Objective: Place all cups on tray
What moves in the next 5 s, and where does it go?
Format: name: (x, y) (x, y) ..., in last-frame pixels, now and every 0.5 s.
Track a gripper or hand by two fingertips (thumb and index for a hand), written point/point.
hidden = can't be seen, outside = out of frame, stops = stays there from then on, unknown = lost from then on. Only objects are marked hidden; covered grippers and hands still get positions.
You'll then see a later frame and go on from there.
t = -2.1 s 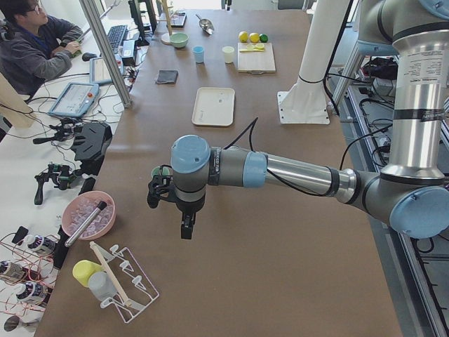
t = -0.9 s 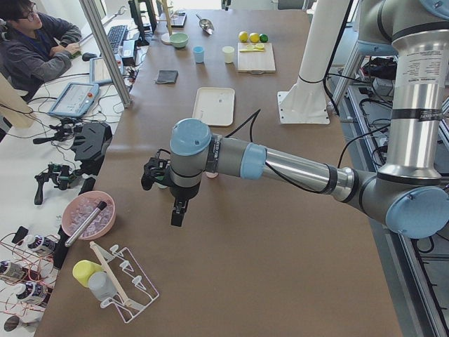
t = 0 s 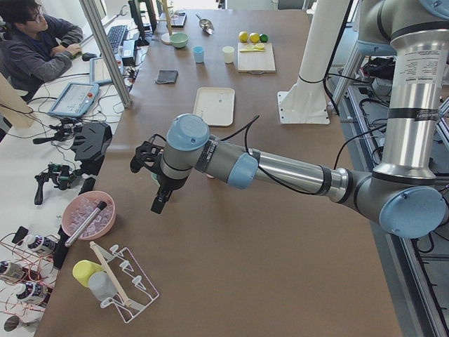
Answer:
green cup: (163, 178) (163, 178) (163, 178) (163, 178) (163, 178) (163, 175) (163, 170) (167, 157) (185, 107) (192, 108) (198, 110)
hand on the left: (62, 47)/(66, 49) (62, 47)/(66, 49) (62, 47)/(66, 49) (62, 47)/(67, 49) (62, 47)/(67, 48) (62, 47)/(67, 48) outside outside (44, 23)/(44, 19) (44, 24)/(45, 21) (44, 26)/(47, 23)
hand on the right: (76, 45)/(82, 47) (76, 45)/(82, 47) (76, 45)/(82, 47) (76, 45)/(83, 48) (77, 45)/(83, 48) (77, 44)/(83, 47) (75, 41)/(82, 44) (74, 39)/(81, 42) outside outside (65, 48)/(67, 53)
robot's left gripper: (156, 207)/(169, 184) (150, 195)/(162, 174) (151, 187)/(159, 168) (154, 183)/(163, 166) (155, 188)/(162, 174) (156, 188)/(162, 177) (161, 179)/(161, 178) (163, 147)/(164, 146) (187, 118)/(187, 117) (195, 114)/(195, 114) (199, 113)/(199, 112)
robot's right gripper: (217, 8)/(215, 2) (213, 11)/(212, 6) (210, 17)/(210, 12) stops

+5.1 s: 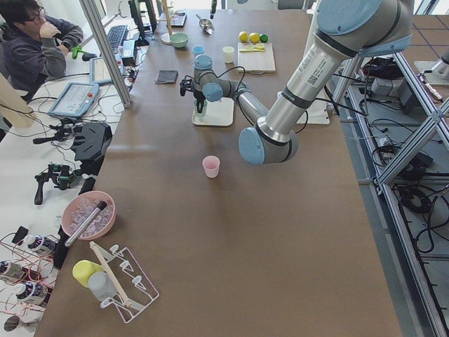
pink cup: (211, 166) (211, 166) (211, 166) (211, 166) (211, 166) (211, 166) (212, 165) (214, 151) (216, 133) (219, 115) (219, 113)
robot's left gripper: (199, 113)/(199, 112) (192, 119)/(194, 109) (184, 138)/(190, 124) (195, 160)/(202, 145) (199, 176)/(206, 161) (200, 178)/(207, 163) (208, 174)/(210, 168) (207, 163)/(207, 162) (206, 137)/(206, 136) (215, 121)/(215, 120) (217, 115)/(218, 114)

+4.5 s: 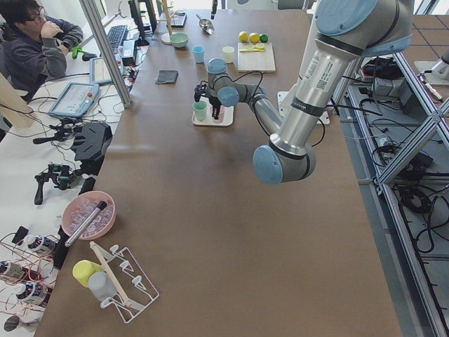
blue cup: (199, 54) (199, 54) (199, 54) (199, 54) (199, 54) (199, 55) (199, 61) (199, 66) (199, 72) (201, 79) (203, 87)
robot's left gripper: (216, 119)/(216, 119) (217, 116)/(218, 114) (210, 115)/(212, 105) (188, 126)/(194, 113) (181, 134)/(189, 121) (181, 135)/(189, 122) (181, 136)/(189, 123) stops
robot's right gripper: (212, 19)/(212, 13) (212, 19)/(212, 14) (209, 19)/(210, 14) (199, 27)/(200, 22) (196, 42)/(197, 36) (198, 50)/(200, 44) (199, 54)/(200, 51) (198, 55)/(198, 55) (201, 73)/(201, 73) (206, 82)/(206, 82) (201, 79)/(205, 74)

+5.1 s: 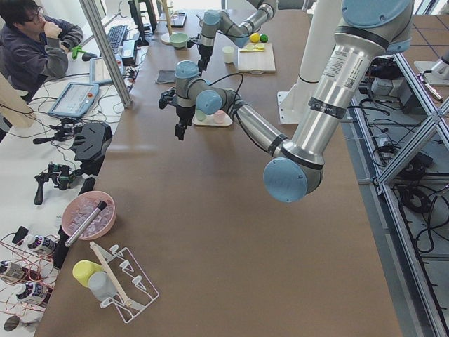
pale yellow cup: (228, 54) (228, 54) (228, 54) (228, 54) (227, 55) (226, 55) (224, 67) (222, 80) (222, 85) stops
hand on the left: (46, 25)/(48, 22) (46, 25)/(48, 22) (46, 25)/(48, 22) (46, 25)/(48, 22) (52, 24)/(56, 24) (63, 23)/(70, 27) (63, 36)/(69, 40) (63, 48)/(67, 51) stops
hand on the right: (65, 48)/(67, 53) (65, 48)/(67, 53) (65, 48)/(67, 53) (65, 48)/(67, 53) outside outside outside (88, 51)/(95, 54) stops
robot's left gripper: (181, 139)/(189, 126) (182, 141)/(189, 127) (182, 141)/(189, 127) (182, 140)/(189, 127) (182, 141)/(189, 127) (182, 141)/(189, 127) (182, 141)/(189, 127) (182, 141)/(189, 127) (182, 141)/(190, 127) (182, 141)/(190, 128) (175, 154)/(184, 140)
robot's right gripper: (199, 75)/(204, 68) (211, 50)/(213, 44) (223, 45)/(224, 38) (228, 47)/(228, 41) (226, 52)/(226, 47) (224, 52)/(224, 52) (220, 64)/(221, 63) (222, 76)/(222, 76) (219, 82)/(221, 79) (213, 77)/(217, 69) (207, 53)/(208, 44)

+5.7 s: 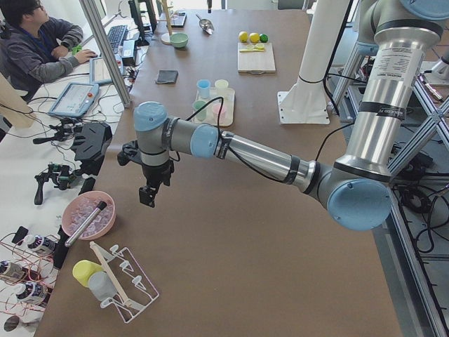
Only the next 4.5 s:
hand on the right: (88, 51)/(95, 54) (88, 51)/(95, 54) (88, 51)/(95, 54) (88, 51)/(95, 54) (88, 51)/(95, 54) (88, 51)/(95, 54) (85, 49)/(92, 52) (81, 46)/(87, 47) stops
robot's left gripper: (152, 204)/(167, 185) (166, 245)/(177, 219) (181, 258)/(189, 231) (189, 262)/(196, 235) (192, 259)/(200, 232) stops
robot's right gripper: (209, 13)/(208, 6) (222, 2)/outside (223, 1)/outside stops

